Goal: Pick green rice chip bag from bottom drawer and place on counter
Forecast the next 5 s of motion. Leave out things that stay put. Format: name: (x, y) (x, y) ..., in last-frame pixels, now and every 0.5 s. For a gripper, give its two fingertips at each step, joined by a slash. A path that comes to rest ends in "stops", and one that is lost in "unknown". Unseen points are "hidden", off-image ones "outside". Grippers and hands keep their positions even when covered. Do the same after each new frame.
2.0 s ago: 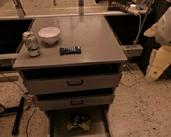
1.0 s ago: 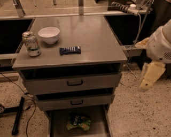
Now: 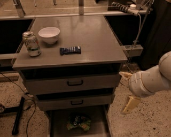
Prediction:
robot gripper: (119, 73)/(123, 113) (117, 77)/(121, 116) (113, 88)/(115, 123) (110, 96)/(112, 129) (106, 99)/(108, 131) (103, 102)/(104, 132) (98, 107)/(100, 134) (93, 111)/(96, 136) (90, 112)/(93, 136) (86, 112)/(88, 136) (83, 113)/(84, 135)

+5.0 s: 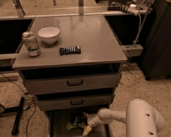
green rice chip bag: (79, 122) (79, 122) (78, 122) (78, 122) (78, 122) (78, 123) (80, 123) (85, 122) (90, 117) (96, 111) (102, 104)
robot gripper: (83, 113)/(84, 135) (83, 113)/(82, 135) (82, 116)/(81, 132) (80, 119)/(80, 129) (80, 119)/(81, 127) (81, 119)/(81, 125) (83, 119)/(83, 125) (88, 117)/(88, 124) (94, 112)/(94, 119) (100, 107)/(101, 115) (106, 99)/(107, 108)

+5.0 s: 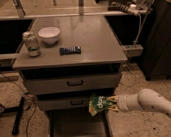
green rice chip bag: (102, 104) (103, 103) (104, 98) (106, 83) (111, 64) (112, 59) (111, 55) (105, 44) (104, 38) (103, 37) (100, 37)
robot gripper: (106, 99)/(107, 108) (107, 98)/(108, 107) (108, 93)/(110, 102) (111, 77)/(113, 88) (117, 57)/(118, 69) (118, 52)/(120, 63) (116, 48)/(118, 59) (111, 37)/(113, 47) (110, 32)/(110, 41) (109, 31)/(108, 39) (106, 31)/(103, 40)

